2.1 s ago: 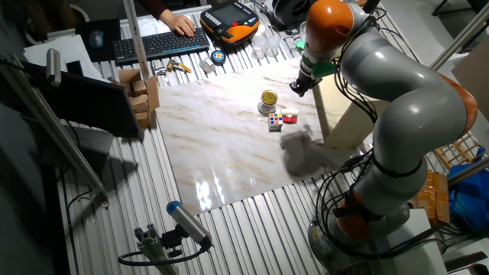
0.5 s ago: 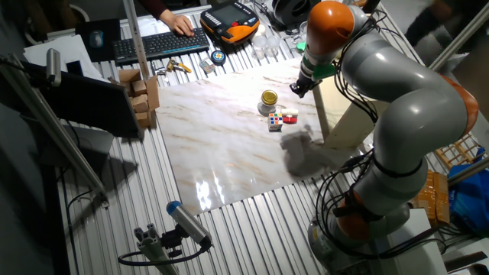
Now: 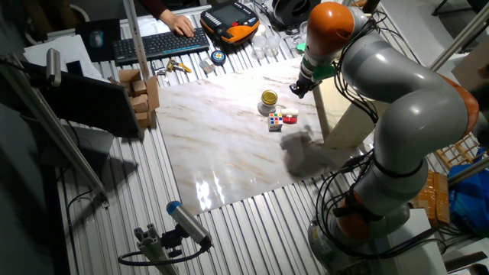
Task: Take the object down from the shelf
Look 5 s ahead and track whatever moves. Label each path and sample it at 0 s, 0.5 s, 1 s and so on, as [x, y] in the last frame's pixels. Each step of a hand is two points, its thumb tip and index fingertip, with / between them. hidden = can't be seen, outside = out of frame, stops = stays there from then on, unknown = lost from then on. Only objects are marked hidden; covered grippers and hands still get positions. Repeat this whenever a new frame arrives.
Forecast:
human hand: [193, 29]/[192, 36] [193, 29]/[192, 36] [193, 29]/[192, 36] [193, 29]/[192, 36] [193, 29]/[192, 36] [193, 29]/[192, 36] [193, 29]/[192, 36] [193, 29]/[192, 36] [193, 29]/[192, 36] [193, 29]/[192, 35] [152, 25]/[144, 32]

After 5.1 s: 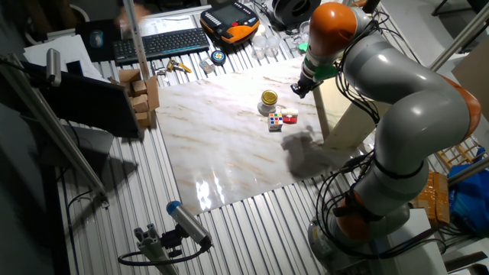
human hand: [138, 24]/[128, 31] [105, 41]/[97, 44] [104, 41]/[98, 44] [105, 40]/[96, 44] [103, 40]/[95, 42] [105, 41]/[96, 44] [130, 30]/[120, 36] [158, 25]/[151, 31] [182, 23]/[180, 30] [182, 26]/[181, 32] [189, 27]/[189, 34]

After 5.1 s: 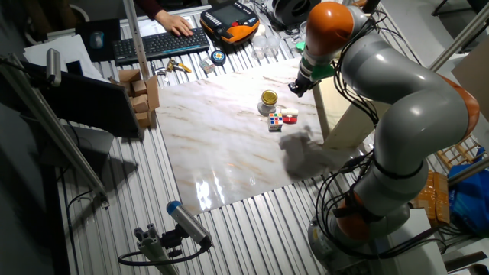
human hand: [191, 27]/[191, 34] [193, 28]/[193, 35] [193, 28]/[193, 35] [193, 28]/[193, 35] [193, 28]/[193, 35] [193, 28]/[193, 35] [168, 28]/[164, 34] [127, 28]/[117, 31] [110, 37]/[103, 40] [103, 42]/[96, 45] [102, 43]/[95, 46]

